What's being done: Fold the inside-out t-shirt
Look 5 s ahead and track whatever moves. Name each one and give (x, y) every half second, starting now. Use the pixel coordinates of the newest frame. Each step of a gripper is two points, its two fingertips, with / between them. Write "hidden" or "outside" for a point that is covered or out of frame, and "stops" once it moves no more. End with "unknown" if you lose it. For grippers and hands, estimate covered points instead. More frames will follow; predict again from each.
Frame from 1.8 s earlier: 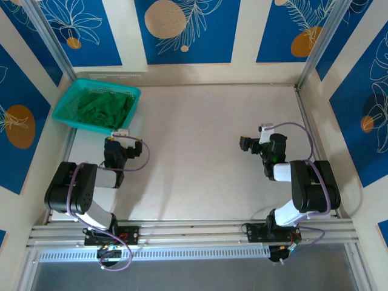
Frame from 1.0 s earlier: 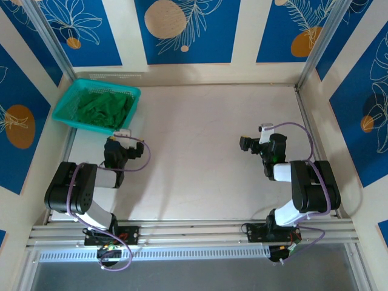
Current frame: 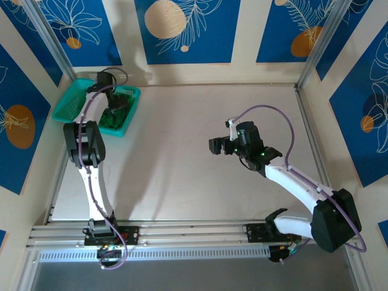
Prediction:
green t-shirt: (104, 110) (119, 107) (146, 117) (182, 135) (204, 144) (206, 142) (206, 142) (205, 142) (204, 141) (204, 141) (184, 137)
robot's left gripper: (102, 112)/(121, 105) (118, 103)/(118, 103) (175, 90)/(195, 96) (167, 147)/(185, 149) (166, 153)/(183, 154) (186, 157)/(201, 161) (195, 146)/(211, 150) (211, 136)/(226, 142) (227, 147)/(234, 150) (221, 131)/(221, 131) (175, 115)/(175, 115)
robot's right gripper: (213, 141)/(233, 136) (219, 134)/(240, 130) (235, 122)/(256, 125) (201, 156)/(218, 153) (227, 129)/(228, 129) (227, 144)/(243, 146) (223, 157)/(229, 157) (232, 139)/(238, 141) (252, 148)/(261, 154) (245, 148)/(256, 153) (222, 150)/(233, 154)

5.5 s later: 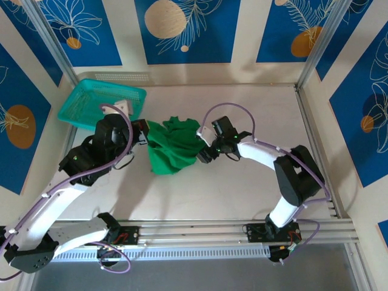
green t-shirt: (173, 144) (167, 147) (161, 145) (153, 142) (150, 142) (158, 152) (183, 170) (173, 178) (173, 175) (173, 167) (172, 141)
robot's left gripper: (144, 121)/(144, 121) (135, 120)/(135, 120) (128, 116)/(128, 116) (124, 107)/(125, 107) (126, 106)/(126, 105) (117, 103)/(117, 103) (106, 123)/(106, 123) (101, 149)/(102, 149) (100, 152)/(101, 152) (92, 135)/(92, 135) (38, 102)/(39, 102)
robot's right gripper: (200, 156)/(208, 145) (190, 175)/(193, 160) (193, 153)/(193, 152) (171, 188)/(175, 173) (157, 168)/(160, 163) (195, 140)/(195, 140) (178, 175)/(178, 173) (194, 164)/(200, 158) (199, 166)/(204, 165) (216, 131)/(216, 131) (298, 112)/(298, 112)

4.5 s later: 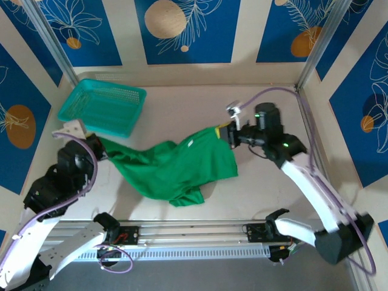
green t-shirt: (173, 167) (172, 141) (196, 140) (199, 118) (184, 109) (190, 145) (197, 151) (204, 158) (208, 155) (211, 150) (211, 150)
robot's left gripper: (91, 134)/(92, 134) (38, 102)/(38, 102) (88, 72)/(88, 72) (134, 55)/(134, 55) (30, 54)/(31, 54) (123, 46)/(123, 46) (170, 90)/(181, 93) (154, 113)/(170, 115) (151, 151)/(165, 150) (150, 156)/(166, 154) (153, 172)/(167, 171)
robot's right gripper: (217, 130)/(217, 130) (299, 112)/(299, 112) (277, 84)/(277, 84) (280, 70)/(281, 70) (309, 95)/(309, 95) (280, 92)/(281, 92) (269, 117)/(275, 122) (255, 136)/(261, 142) (254, 136)/(258, 141) (253, 110)/(258, 115) (258, 133)/(264, 140)

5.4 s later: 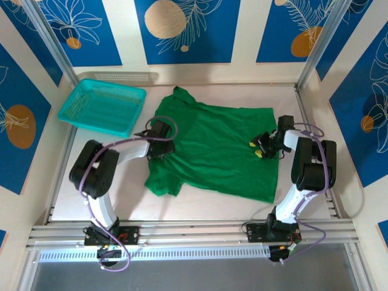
green t-shirt: (210, 147) (209, 149) (209, 144) (206, 147) (204, 146) (198, 150) stops
robot's left gripper: (160, 153)/(171, 149) (160, 131)/(170, 129) (163, 122)/(175, 121) (153, 143)/(165, 141) (160, 126)/(171, 125) (160, 118)/(172, 118) (182, 136)/(195, 139) (199, 174)/(208, 184) (216, 178)/(225, 192) (226, 177)/(235, 194) (218, 182)/(226, 198)
robot's right gripper: (251, 146)/(256, 153) (233, 171)/(239, 178) (213, 155)/(220, 160) (252, 149)/(258, 155) (235, 169)/(242, 175) (215, 182)/(225, 188) (250, 182)/(258, 192) (255, 191)/(259, 195) (254, 181)/(254, 181) (255, 174)/(255, 174) (256, 169)/(256, 169)

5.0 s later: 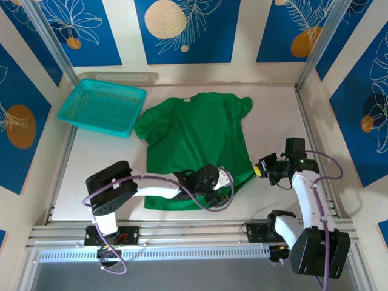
green t-shirt: (196, 149) (197, 149) (198, 148) (199, 146) (199, 145) (200, 142) (196, 156) (193, 173) (194, 180) (196, 178) (199, 166)
robot's left gripper: (218, 182)/(226, 198) (205, 184)/(208, 190) (215, 168)/(215, 169) (205, 152)/(206, 153) (206, 142)/(207, 142) (205, 130)/(205, 130) (141, 134)/(141, 134) (131, 184)/(143, 180) (171, 164)/(187, 167) (180, 159)/(187, 160) (168, 143)/(168, 143)
robot's right gripper: (256, 169)/(256, 169) (260, 167)/(260, 167) (257, 168)/(258, 169) (226, 175)/(231, 175) (198, 174)/(210, 170) (196, 152)/(202, 151) (205, 127)/(205, 127) (214, 128)/(214, 128) (227, 169)/(235, 170) (203, 157)/(219, 149) (228, 133)/(229, 132)

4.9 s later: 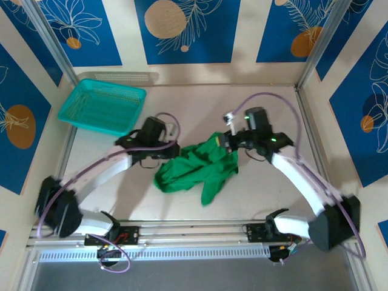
green t-shirt: (200, 167) (198, 164) (198, 164) (197, 165) (193, 176) (189, 185) (188, 186) (184, 187) stops
robot's left gripper: (178, 152)/(179, 152) (148, 185)/(162, 183) (171, 171)/(185, 174) (177, 147)/(177, 147) (152, 185)/(162, 182) (159, 166)/(169, 164) (163, 168)/(163, 168) (153, 177)/(158, 175) (172, 181)/(181, 181) (175, 165)/(182, 166) (187, 165)/(194, 171)
robot's right gripper: (218, 139)/(218, 139) (227, 168)/(236, 168) (203, 176)/(211, 172) (212, 158)/(212, 158) (227, 169)/(234, 170) (191, 162)/(202, 160) (192, 156)/(192, 156) (211, 180)/(219, 179) (211, 177)/(220, 175) (205, 157)/(205, 157) (199, 164)/(199, 164)

